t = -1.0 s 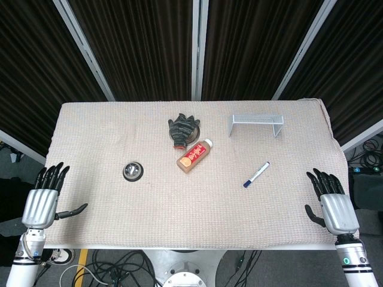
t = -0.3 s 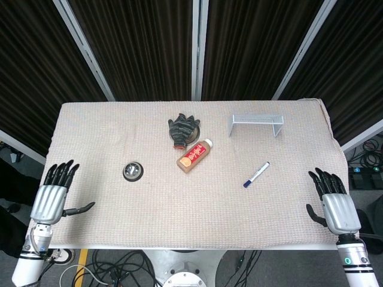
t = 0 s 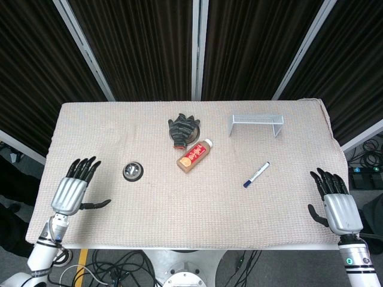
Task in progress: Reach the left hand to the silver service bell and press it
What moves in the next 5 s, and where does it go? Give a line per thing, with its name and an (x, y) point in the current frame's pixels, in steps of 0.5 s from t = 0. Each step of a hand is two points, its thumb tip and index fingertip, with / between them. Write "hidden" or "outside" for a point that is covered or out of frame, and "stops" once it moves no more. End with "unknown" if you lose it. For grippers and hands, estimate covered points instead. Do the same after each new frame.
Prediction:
left robot hand: (110, 200)/(100, 162) (133, 191)/(129, 155) (140, 193)/(136, 161) (143, 192)/(137, 158) (144, 191)/(139, 157) (143, 197)/(138, 164) (143, 198)/(137, 165) (145, 195)/(139, 162) (144, 194)/(138, 161) (139, 193)/(132, 159) (136, 189)/(127, 152)

